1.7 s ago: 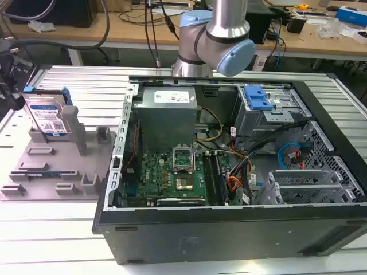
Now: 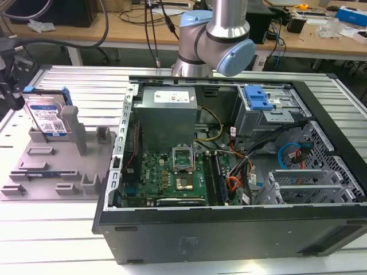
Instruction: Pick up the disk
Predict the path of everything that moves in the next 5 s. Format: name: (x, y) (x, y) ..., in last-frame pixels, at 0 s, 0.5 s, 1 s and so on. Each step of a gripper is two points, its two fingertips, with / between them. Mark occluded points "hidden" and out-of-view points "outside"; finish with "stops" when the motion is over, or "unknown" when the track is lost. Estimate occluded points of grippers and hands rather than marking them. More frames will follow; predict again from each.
black two-finger gripper: (21, 106)/(17, 109) (23, 107)/(16, 110) (24, 107)/(14, 112) (25, 108)/(13, 113) (27, 109)/(11, 114) (30, 108)/(8, 117) (31, 108)/(8, 119) (31, 108)/(9, 120) (33, 108)/(9, 122) (32, 108)/(11, 123) (30, 108)/(12, 125)

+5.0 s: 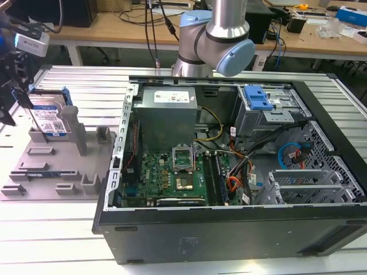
black two-finger gripper: (30, 108)/(12, 125) (30, 109)/(14, 126) (30, 109)/(15, 126) (31, 108)/(17, 125) (35, 99)/(21, 115) (35, 91)/(21, 105) (33, 84)/(19, 97) (31, 82)/(17, 95) (31, 82)/(17, 94) (31, 83)/(19, 96) (32, 85)/(21, 98)

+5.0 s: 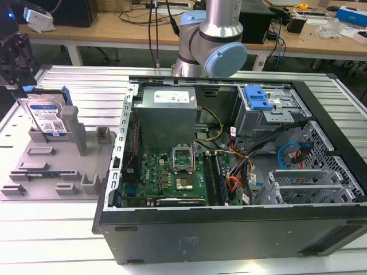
black two-finger gripper: (32, 85)/(21, 98) (33, 86)/(22, 99) (34, 88)/(24, 101) (35, 90)/(25, 103) (36, 91)/(26, 105) (37, 93)/(27, 107) (37, 94)/(27, 108) (37, 96)/(28, 108) (36, 98)/(28, 108) (35, 100)/(29, 108) (35, 101)/(29, 108)

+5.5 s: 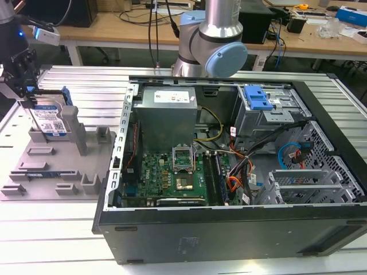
hard disk in blue caddy: (49, 113) (49, 113) (49, 112) (47, 109) (45, 105) (43, 102) (41, 97) (36, 86) (32, 75) (28, 64) (23, 53)
black two-finger gripper: (34, 101)/(30, 108) (34, 102)/(31, 108) (33, 101)/(30, 106) (31, 97)/(28, 102) (29, 93)/(26, 99) (26, 90)/(24, 95) (23, 84)/(20, 89) (17, 71)/(13, 76) (10, 58)/(7, 63) outside outside

